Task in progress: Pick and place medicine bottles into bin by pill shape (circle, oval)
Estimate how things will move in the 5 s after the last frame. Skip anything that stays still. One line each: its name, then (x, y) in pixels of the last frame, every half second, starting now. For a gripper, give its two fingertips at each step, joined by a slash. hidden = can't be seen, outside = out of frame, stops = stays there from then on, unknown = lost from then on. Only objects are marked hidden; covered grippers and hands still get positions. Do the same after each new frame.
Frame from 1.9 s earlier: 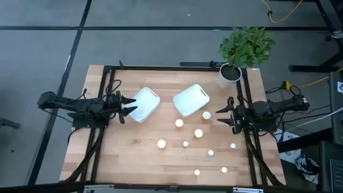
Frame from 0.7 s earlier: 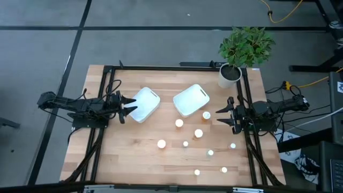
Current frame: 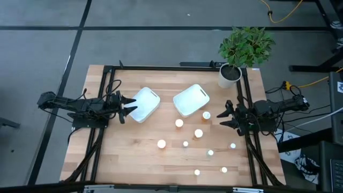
robot's right gripper: (220, 124)/(217, 118) (218, 117)/(216, 111) (220, 104)/(220, 98) (219, 106)/(220, 100) (221, 106)/(220, 100) (223, 116)/(226, 111) (230, 135)/(233, 131) (230, 142)/(234, 139) (230, 148)/(235, 145) stops

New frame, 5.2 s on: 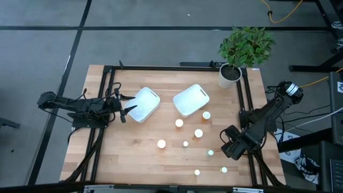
robot's right gripper: (232, 146)/(237, 143) (232, 147)/(236, 144) (230, 148)/(237, 143) (229, 148)/(236, 143) (230, 147)/(235, 144) (231, 148)/(234, 145) (214, 131)/(216, 127) (193, 110)/(194, 106) (194, 101)/(196, 98) (198, 99)/(200, 95) (197, 99)/(199, 96)

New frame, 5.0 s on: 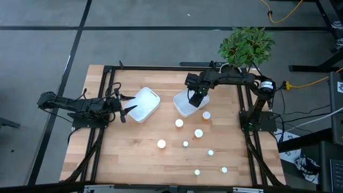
robot's right gripper: (197, 99)/(199, 96) (197, 99)/(199, 96) (197, 100)/(200, 95) (197, 100)/(200, 95) (195, 95)/(199, 90) (207, 106)/(210, 100) (220, 117)/(223, 111) (227, 140)/(231, 136) (225, 140)/(229, 136) (222, 139)/(226, 135) (220, 143)/(223, 138)

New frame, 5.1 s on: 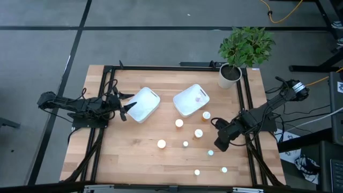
robot's left gripper: (135, 95)/(137, 102) (135, 96)/(137, 102) (135, 96)/(137, 102) (135, 96)/(137, 102) (135, 96)/(137, 102) (135, 96)/(137, 102) (135, 96)/(137, 102) (135, 96)/(137, 103) (135, 96)/(137, 103) (137, 102)/(138, 110) (142, 110)/(142, 118)
robot's right gripper: (219, 143)/(223, 139) (228, 156)/(232, 153) (227, 160)/(231, 157) (221, 155)/(225, 152) (215, 150)/(222, 145) (210, 152)/(217, 147) (208, 150)/(215, 146) (206, 143)/(214, 139) stops

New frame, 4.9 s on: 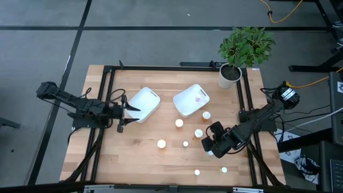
robot's left gripper: (141, 111)/(140, 119) (143, 111)/(143, 119) (151, 124)/(150, 132) (168, 132)/(167, 140) (181, 135)/(180, 143) (186, 135)/(186, 143) (190, 139)/(190, 146) (188, 138)/(189, 145) (188, 139)/(189, 147) stops
robot's right gripper: (205, 140)/(213, 137) (204, 146)/(211, 142) (202, 140)/(209, 135) (203, 140)/(210, 134) (217, 137)/(226, 133) (222, 137)/(231, 134) (222, 137)/(231, 133) (221, 138)/(230, 134) stops

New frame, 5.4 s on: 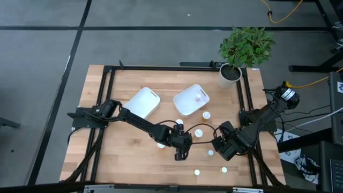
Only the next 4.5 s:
robot's left gripper: (187, 139)/(187, 147) (189, 136)/(189, 143) (162, 134)/(162, 142) (160, 142)/(160, 150) (164, 129)/(165, 142) (160, 131)/(160, 143) (162, 138)/(161, 150) stops

